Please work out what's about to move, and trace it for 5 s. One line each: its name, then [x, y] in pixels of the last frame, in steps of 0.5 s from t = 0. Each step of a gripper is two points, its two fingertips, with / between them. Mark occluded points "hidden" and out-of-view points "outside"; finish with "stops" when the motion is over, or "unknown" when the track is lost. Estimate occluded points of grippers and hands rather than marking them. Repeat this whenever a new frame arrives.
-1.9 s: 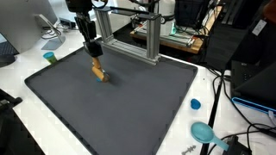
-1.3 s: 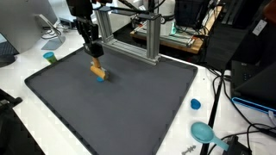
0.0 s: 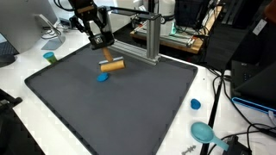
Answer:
wooden roller with black grip block: [107, 53] [96, 52] [92, 54] [94, 57] [97, 61] [98, 62] [98, 62] [99, 63] [100, 64] stops
gripper: [95, 41]/[105, 38] [84, 40]/[94, 38] [79, 42]/[89, 39] [84, 48]/[93, 45] [87, 52]/[95, 49] [88, 53]/[97, 50] [89, 53]/[97, 49] [90, 54]/[98, 51] [91, 54]/[99, 51] stops

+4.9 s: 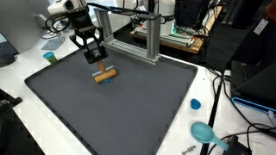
wooden roller with black grip block: [100, 65] [102, 67] [104, 70] [101, 66] [101, 65] [101, 65] [101, 65] [98, 62] [97, 60] [94, 56] [89, 45]
gripper: [92, 56]/[100, 52] [94, 58]/[102, 54] [95, 59]/[103, 56] [91, 55]/[99, 51] [93, 52]/[101, 49] [94, 53]/[102, 50] [92, 54]/[100, 51] [88, 51]/[96, 48] [88, 50]/[96, 48] [87, 49]/[95, 47] [75, 27]/[85, 25]

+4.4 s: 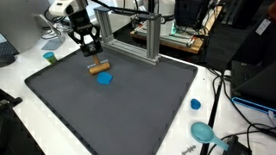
wooden roller with black grip block: [95, 58] [89, 47] [94, 37] [101, 26] [102, 27] [108, 28] [115, 26] [122, 24] [128, 22] [132, 21] [136, 20]
gripper: [87, 49]/[95, 47] [79, 36]/[89, 34] [79, 1]/outside [91, 6]/[101, 4] [89, 11]/[98, 10] [98, 15]/[106, 14] [115, 10]/[123, 10] [121, 5]/[128, 7] [121, 5]/[128, 6] [126, 4]/[134, 5] [131, 5]/[138, 5]

